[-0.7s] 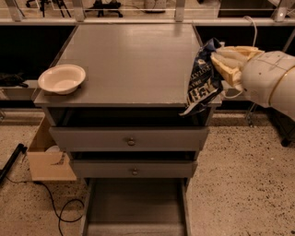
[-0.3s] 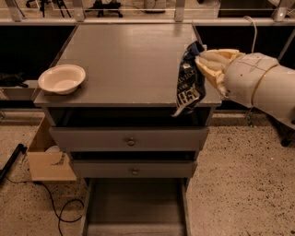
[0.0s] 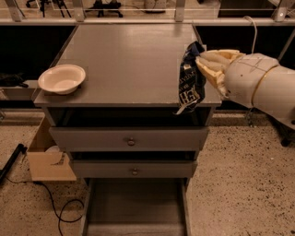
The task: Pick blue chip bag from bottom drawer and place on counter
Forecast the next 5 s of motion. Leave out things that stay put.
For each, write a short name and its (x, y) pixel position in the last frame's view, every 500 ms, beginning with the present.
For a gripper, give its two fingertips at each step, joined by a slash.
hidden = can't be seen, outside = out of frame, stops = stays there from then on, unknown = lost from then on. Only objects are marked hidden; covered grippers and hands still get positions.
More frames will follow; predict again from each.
blue chip bag: (191, 79) (181, 78) (172, 76) (167, 75) (161, 74) (152, 71) (146, 66) (143, 63) (142, 65) (141, 66) (139, 64)
robot gripper: (196, 60)/(200, 55) (184, 59)/(187, 54) (174, 57)/(177, 53) (167, 57)/(171, 52) (160, 55)/(164, 50) (150, 50)/(153, 46) (142, 45)/(146, 41) (139, 42)/(143, 38) stops

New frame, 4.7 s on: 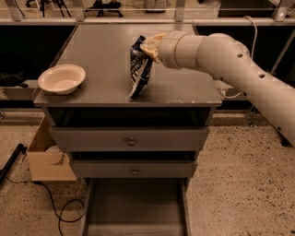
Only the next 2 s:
blue chip bag: (141, 67) (138, 63) (135, 59) (134, 61) (136, 73)
robot gripper: (140, 46)/(144, 41) (138, 43)/(142, 38) (135, 39)/(139, 35) (132, 38)/(138, 32) (129, 43)/(142, 29)

